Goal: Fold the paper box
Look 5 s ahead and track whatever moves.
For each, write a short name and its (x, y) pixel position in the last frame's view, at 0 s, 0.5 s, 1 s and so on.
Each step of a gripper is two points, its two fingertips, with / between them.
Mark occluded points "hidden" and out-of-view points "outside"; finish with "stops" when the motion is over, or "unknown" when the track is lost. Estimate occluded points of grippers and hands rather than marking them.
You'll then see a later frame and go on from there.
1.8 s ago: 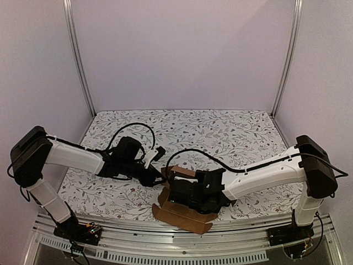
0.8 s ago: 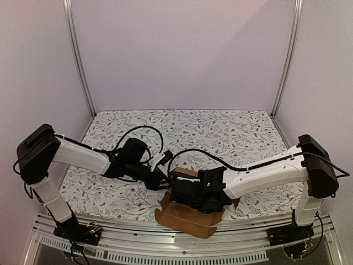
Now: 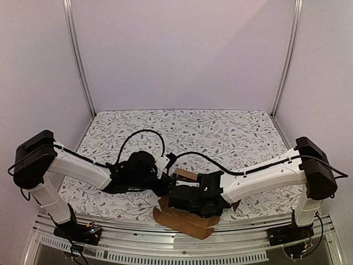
robot's left gripper: (173, 180)/(178, 185) (174, 181)/(176, 183) (175, 181)/(176, 181) (183, 169)/(184, 170) (185, 170)/(186, 171) (187, 172)/(188, 173) (187, 174)/(187, 175) (184, 176)/(186, 178) (187, 175)/(189, 177) (191, 177)/(191, 177) (187, 179)/(187, 179)
robot's right gripper: (206, 179)/(206, 179) (204, 185)/(204, 182) (195, 193)/(201, 178) (202, 165)/(214, 152) (215, 155)/(217, 154) (196, 159)/(196, 159) (187, 165)/(187, 165) (181, 171)/(181, 171) (183, 170)/(183, 170) (186, 171)/(186, 171) (195, 167)/(202, 166)

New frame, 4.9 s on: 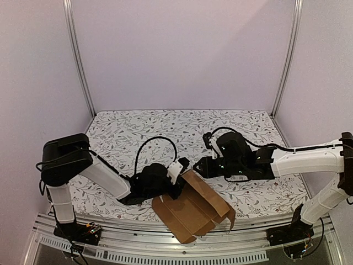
robot's left gripper: (187, 178)/(188, 179) (188, 178)/(189, 179) (188, 180)/(188, 180) (188, 180)/(188, 181) (188, 180)/(189, 181) (181, 185)/(185, 189) (182, 182)/(186, 187) (184, 179)/(189, 183) (187, 175)/(191, 178) (190, 174)/(193, 176) (191, 173)/(195, 176)
robot's right gripper: (194, 167)/(199, 167) (197, 176)/(206, 175) (198, 179)/(210, 177) (202, 180)/(210, 179) (201, 180)/(206, 180) stops

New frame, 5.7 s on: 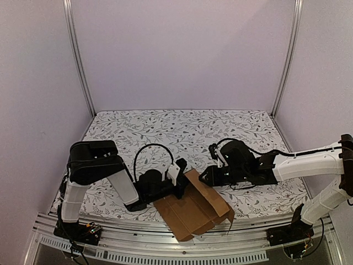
brown cardboard box: (193, 204) (187, 195) (182, 189) (177, 193) (177, 194) (176, 186) (175, 178) (174, 169) (172, 155) (173, 147) (174, 146)
robot's left gripper: (192, 175)/(193, 175) (179, 164)/(179, 165) (164, 161)/(165, 161) (155, 171)/(155, 171) (153, 173)/(154, 173) (154, 175)/(154, 175) (157, 166)/(157, 165) (149, 159)/(150, 158) (150, 152)/(150, 152) (155, 149)/(155, 149) (158, 149)/(158, 149)
robot's right gripper: (199, 179)/(205, 179) (203, 162)/(214, 161) (211, 152)/(218, 151) (211, 164)/(211, 164) (202, 173)/(202, 173) (195, 172)/(195, 172) (191, 152)/(191, 152) (199, 145)/(199, 145) (211, 151)/(211, 151) (202, 135)/(202, 135) (198, 129)/(198, 129)

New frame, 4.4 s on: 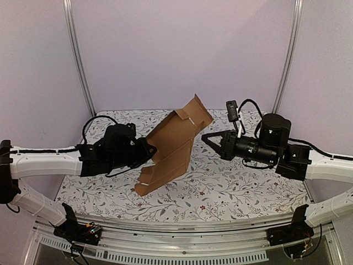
brown cardboard box: (173, 147) (173, 146) (175, 148) (177, 155) (175, 154) (171, 156) (167, 159) (164, 163) (162, 163) (161, 163) (159, 164)
robot's left gripper: (154, 149)/(155, 149) (157, 149)/(158, 149) (158, 144)/(159, 144) (158, 145)/(159, 145) (159, 141)/(159, 141) (155, 138)/(156, 138) (152, 134)/(153, 134) (152, 137)/(152, 137) (150, 136)/(151, 136) (148, 137)/(149, 137) (146, 141)/(146, 141)
robot's right gripper: (202, 138)/(202, 138) (198, 129)/(198, 129) (196, 130)/(196, 130) (197, 144)/(197, 144) (208, 147)/(211, 144) (221, 159)/(224, 152) (218, 151)/(222, 143) (201, 148)/(205, 140) (193, 147)/(198, 140) (188, 146)/(196, 140) (182, 148)/(192, 142)

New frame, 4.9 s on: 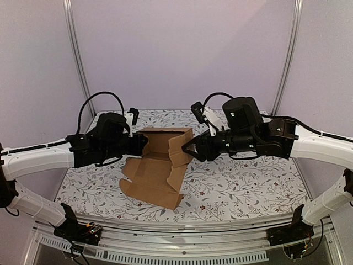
brown cardboard box: (159, 164) (159, 163) (162, 163) (164, 164) (166, 166) (167, 167) (168, 167) (168, 169) stops
robot's left gripper: (146, 140)/(147, 140) (145, 142)/(146, 142) (144, 143)/(144, 143) (142, 147)/(143, 147) (142, 151)/(143, 150) (141, 152)/(142, 152) (141, 152)/(142, 152) (142, 152)/(143, 152) stops
robot's right gripper: (183, 148)/(193, 142) (180, 147)/(192, 142) (183, 148)/(191, 145) (186, 147)/(189, 146) (184, 149)/(188, 147) (186, 146)/(186, 146) (186, 146)/(186, 146) (181, 147)/(189, 145) (182, 153)/(193, 151) (190, 153)/(190, 153) (184, 153)/(192, 151)

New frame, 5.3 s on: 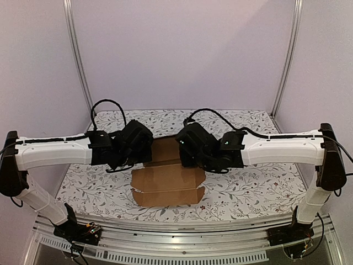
brown cardboard box: (168, 169) (169, 165) (171, 164) (173, 163) (173, 163) (173, 163) (172, 165) (171, 166) (169, 167) (168, 170) (168, 171)
robot's right gripper: (181, 152)/(192, 149) (176, 144)/(193, 142) (174, 138)/(193, 136) (176, 134)/(193, 132) (183, 135)/(200, 132) (199, 134)/(215, 131) (189, 145)/(200, 142) (183, 142)/(193, 139) (184, 145)/(190, 143) (187, 147)/(188, 147) (186, 147)/(187, 147)

